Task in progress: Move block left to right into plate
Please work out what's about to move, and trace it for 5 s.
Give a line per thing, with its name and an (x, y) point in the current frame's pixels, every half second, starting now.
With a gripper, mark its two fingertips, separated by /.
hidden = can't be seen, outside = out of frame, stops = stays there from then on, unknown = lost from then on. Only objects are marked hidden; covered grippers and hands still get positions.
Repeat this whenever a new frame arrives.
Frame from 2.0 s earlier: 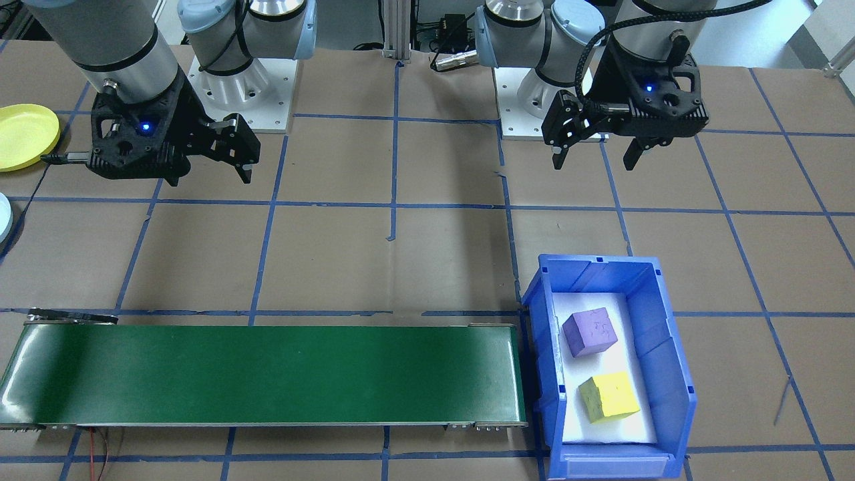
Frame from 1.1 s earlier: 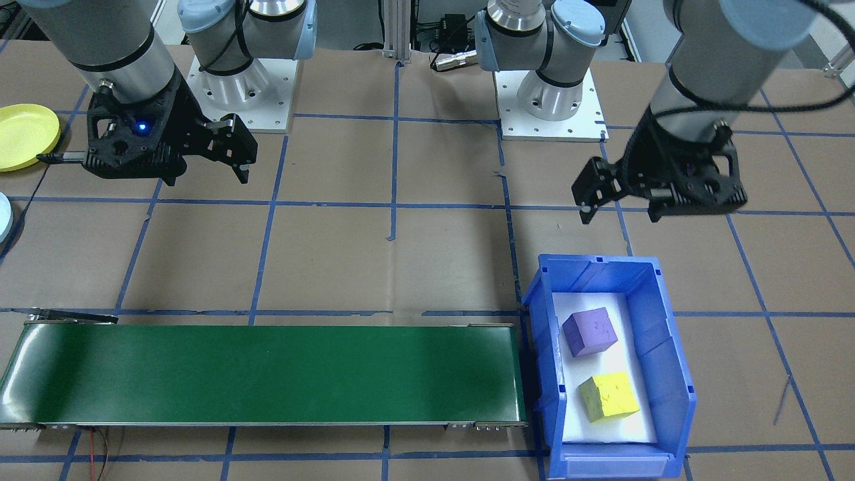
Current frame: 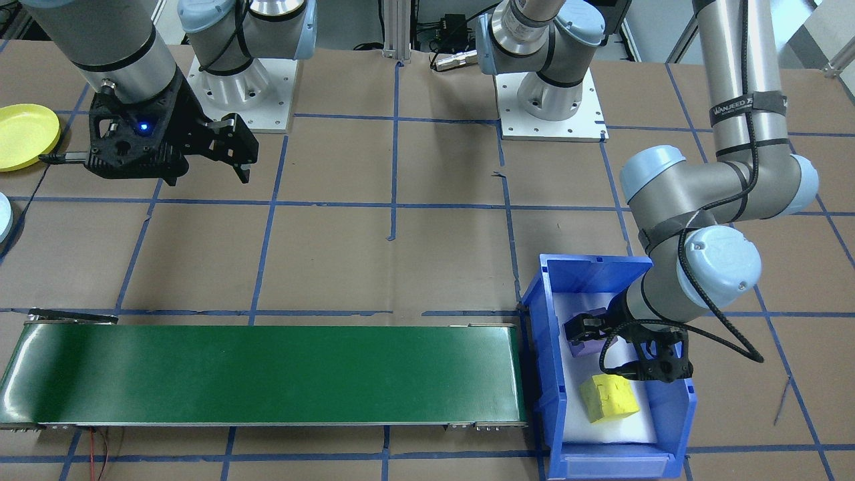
purple block: (589, 331) (595, 341) (600, 350) (606, 360) (534, 372) (487, 376) (467, 373) (447, 370) (426, 370) (404, 370) (383, 370)
robot's left gripper: (621, 339)/(582, 341) (602, 334)/(583, 335) (640, 341)/(618, 342) (626, 354)/(601, 354) (531, 368)/(502, 363) (527, 372)/(470, 363) (542, 359)/(480, 351) (633, 376)/(571, 379) (655, 388)/(598, 393) (629, 402)/(599, 405) (624, 405)/(603, 407)
robot's right gripper: (244, 177)/(177, 180) (245, 177)/(177, 180) (246, 177)/(178, 180) (243, 176)/(175, 180) (241, 175)/(173, 179) (239, 183)/(173, 187) (265, 242)/(198, 250) (296, 292)/(238, 298) (318, 314)/(266, 314) (325, 331)/(277, 324) (325, 340)/(279, 331)

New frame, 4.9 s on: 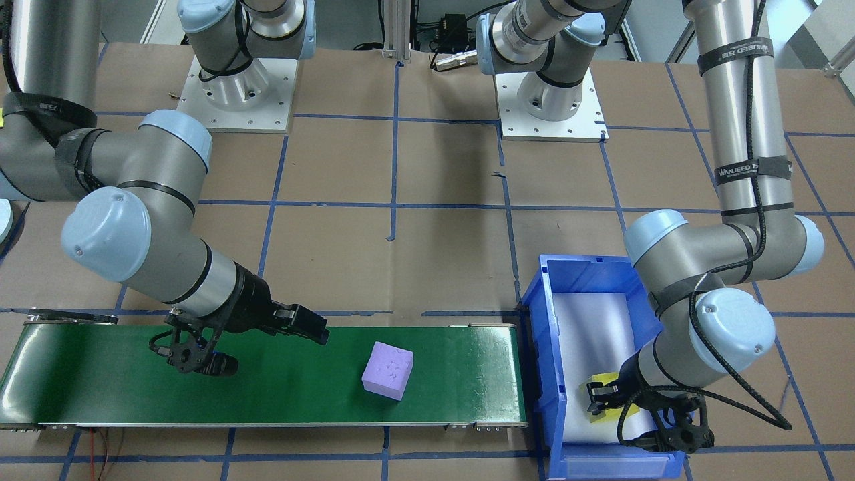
purple block: (387, 370) (366, 370) (345, 371) (324, 373) (289, 374) (253, 375) (148, 343) (1, 287) hidden hidden hidden
yellow block: (609, 397) (616, 351) (598, 321) (528, 322) (508, 338) (492, 355) (480, 366) (470, 369) (450, 368) (430, 367) (409, 366)
robot's left gripper: (622, 407)/(601, 409) (635, 372)/(612, 374) (609, 320)/(583, 320) (541, 328)/(515, 327) (516, 364)/(491, 363) (504, 369)/(478, 367) (513, 373)/(461, 370) (518, 365)/(461, 362) (558, 285)/(494, 283) (618, 180)/(551, 180) (632, 151)/(566, 152)
robot's right gripper: (325, 338)/(279, 330) (326, 346)/(279, 338) (330, 355)/(285, 346) (331, 359)/(286, 349) (330, 378)/(288, 368) (296, 388)/(276, 387) (182, 360)/(157, 366) outside outside outside outside

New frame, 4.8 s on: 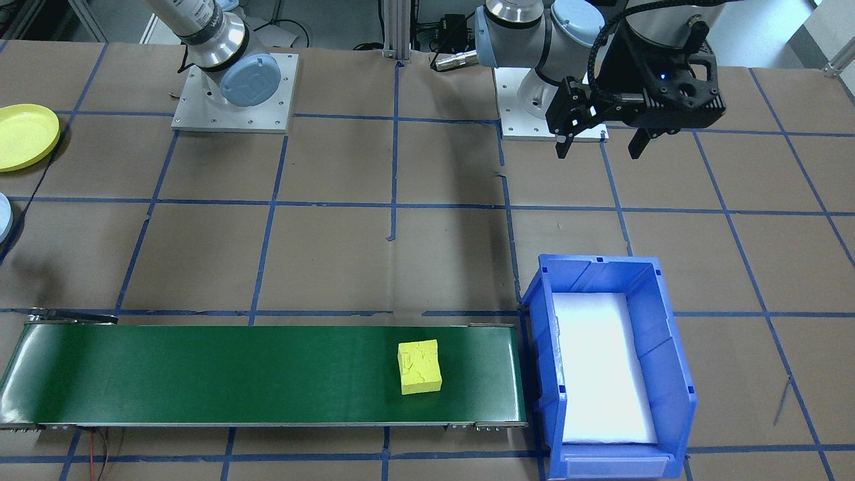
yellow block: (419, 366) (399, 366) (378, 366) (357, 366) (336, 366) (313, 366) (291, 366) (270, 366) (250, 368) (226, 368) (130, 344)
robot's right gripper: outside outside (134, 318)/(77, 322) (187, 357)/(138, 354) (215, 375)/(170, 369) (231, 382)/(188, 375) (248, 379)/(204, 373) (260, 375)/(214, 370) (269, 363)/(222, 360) (252, 360)/(231, 360) (168, 341)/(146, 345)

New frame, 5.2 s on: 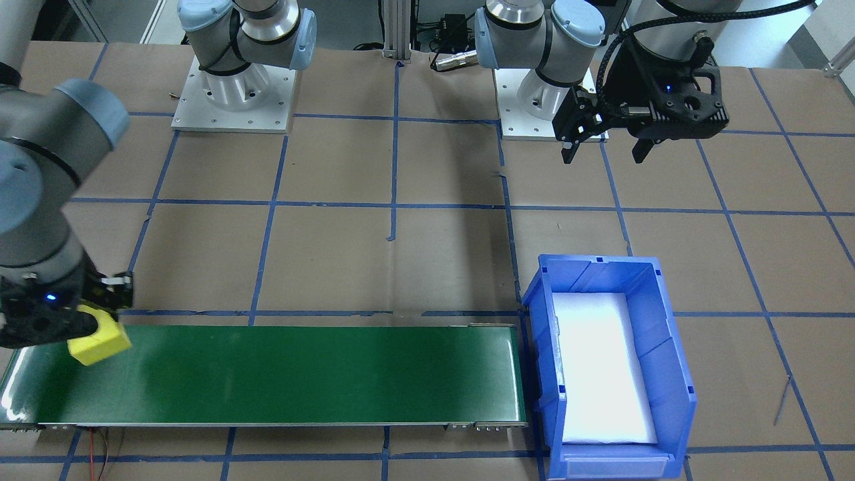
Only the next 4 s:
yellow block: (96, 335) hidden hidden hidden (15, 139) stops
robot's right gripper: (112, 320)/(88, 324) outside outside (22, 125)/outside (12, 129)/outside (6, 161)/outside (110, 229)/(48, 230) (246, 212)/(180, 210) (264, 206)/(198, 204)

